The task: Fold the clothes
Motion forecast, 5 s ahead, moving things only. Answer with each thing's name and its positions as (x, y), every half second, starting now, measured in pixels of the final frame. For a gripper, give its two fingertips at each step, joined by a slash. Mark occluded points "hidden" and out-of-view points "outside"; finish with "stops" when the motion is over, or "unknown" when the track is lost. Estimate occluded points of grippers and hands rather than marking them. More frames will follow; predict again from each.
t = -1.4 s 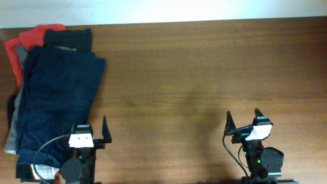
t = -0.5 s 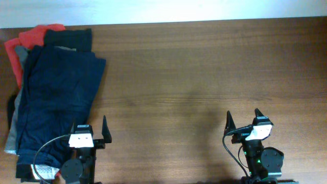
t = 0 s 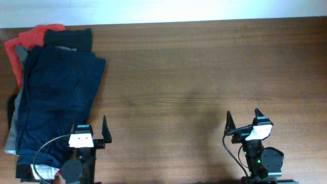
robot's left gripper: (75, 119)/(103, 117) (75, 119)/(103, 117) (75, 119)/(103, 117) (75, 119)/(103, 117) (75, 119)/(103, 117) (75, 119)/(103, 117) (75, 119)/(103, 117) (75, 119)/(103, 117) (77, 115)/(106, 115) (71, 103)/(101, 103) (72, 77)/(99, 77)
robot's right gripper: (229, 111)/(255, 109) (229, 111)/(255, 109) (229, 111)/(255, 109) (229, 111)/(255, 109) (229, 111)/(255, 109) (229, 111)/(255, 109) (229, 111)/(255, 109) (229, 111)/(255, 109) (226, 111)/(252, 106) (228, 105)/(255, 101) (222, 84)/(246, 85)

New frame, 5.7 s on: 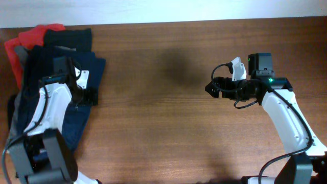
navy blue shorts: (55, 100) (55, 100) (55, 100) (55, 100) (55, 100) (55, 100) (55, 100) (55, 100) (57, 99) (73, 90) (95, 82)
robot's left gripper: (78, 103)/(97, 103) (86, 110)/(88, 110) (83, 92)/(87, 92) (85, 102)/(97, 103) (79, 105)/(91, 106) (83, 109)/(90, 109) (85, 109)/(97, 109) (85, 108)/(94, 108) (87, 108)/(87, 108) (84, 83)/(84, 83) (116, 34)/(116, 34)
robot's right gripper: (206, 88)/(224, 92) (207, 86)/(223, 88) (208, 84)/(222, 86) (208, 83)/(223, 85) (207, 81)/(223, 82) (207, 80)/(223, 82) (208, 80)/(223, 82) (208, 80)/(223, 82) (208, 80)/(223, 82) (208, 80)/(223, 81) (237, 45)/(254, 48)

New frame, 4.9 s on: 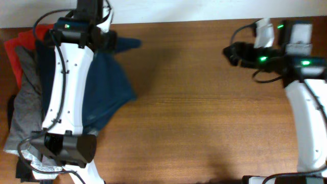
navy blue shorts: (85, 83) (138, 78) (147, 79) (147, 79) (147, 79) (147, 79) (147, 80) (152, 84) (184, 83) stops
robot's left gripper: (106, 42)/(106, 42) (163, 30)/(163, 30) (193, 41)/(195, 43) (151, 25)/(175, 36) (117, 41)/(143, 47) (120, 44)/(144, 49) (120, 44)/(144, 49) (120, 44)/(144, 49) (129, 55)/(152, 62) (156, 89)/(172, 102) (179, 110)/(193, 126)
robot's right gripper: (226, 50)/(243, 52) (261, 50)/(279, 57) (267, 53)/(287, 61) (259, 54)/(280, 60) (215, 69)/(232, 70) (202, 75)/(216, 74) (203, 79)/(211, 78) (214, 83)/(214, 83) (233, 67)/(233, 67) (248, 64)/(248, 64) (248, 62)/(249, 62)

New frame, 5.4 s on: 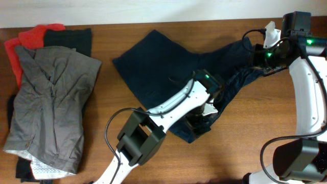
navy blue shorts: (184, 80) (184, 79) (183, 78) (191, 68) (199, 58) (201, 47) (189, 33) (173, 29) (175, 52) (176, 75) (176, 86)
robot's left gripper: (182, 120)/(197, 139) (180, 119)/(193, 137) (178, 128)/(178, 128) (139, 57)/(139, 58) (126, 28)/(126, 28) (116, 15)/(116, 15) outside (114, 36)/(114, 36) (120, 66)/(122, 67) (127, 92)/(129, 92) (125, 104)/(135, 107)
robot's right gripper: (249, 61)/(249, 61) (249, 61)/(249, 61) (249, 61)/(249, 61) (256, 55)/(256, 55) (280, 37)/(280, 37) (284, 25)/(284, 25) outside (242, 29)/(242, 29) (237, 55)/(238, 55) (239, 89)/(239, 89) (235, 99)/(243, 101)

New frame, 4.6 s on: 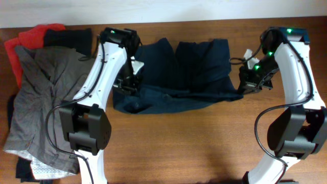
navy blue shorts: (176, 79) (176, 87) (175, 95) (175, 99) (180, 96) (186, 93) (194, 87) (194, 87) (194, 87) (193, 88) (189, 94)
robot's left gripper: (128, 98)/(130, 98) (128, 104)/(138, 107) (121, 62)/(142, 70) (128, 47)/(149, 53) (123, 45)/(147, 53) (124, 46)/(148, 54) (127, 48)/(149, 58) (106, 51)/(124, 61) (116, 60)/(128, 68) (124, 71)/(127, 72) (119, 95)/(119, 95)
robot's right gripper: (238, 95)/(239, 95) (235, 97)/(243, 99) (229, 87)/(236, 89) (212, 103)/(219, 104) (218, 102)/(228, 106) (235, 75)/(245, 79) (235, 51)/(256, 57) (212, 59)/(228, 62) (198, 77)/(212, 78) (203, 83)/(219, 83) (216, 92)/(233, 94)

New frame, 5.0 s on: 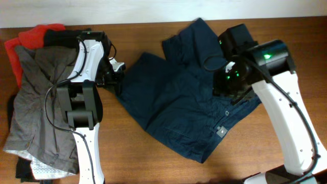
navy blue shorts: (189, 94) (184, 91) (181, 91) (181, 91) (187, 90) (211, 87) stops
robot's left gripper: (119, 95)/(119, 95) (116, 80)/(116, 80) (108, 77)/(121, 77) (103, 59)/(118, 60) (103, 60)/(118, 61) (109, 59)/(123, 62) (112, 66)/(127, 70) (110, 69)/(131, 74) (126, 90)/(141, 98) (133, 103)/(137, 105) (132, 94)/(132, 94)
robot's right gripper: (216, 92)/(233, 94) (223, 105)/(231, 109) (222, 108)/(224, 109) (219, 111)/(221, 112) (224, 102)/(227, 104) (254, 75)/(267, 82) (262, 64)/(282, 76) (263, 106)/(289, 123) (244, 137)/(265, 153) (244, 137)/(265, 152) (237, 147)/(254, 161)

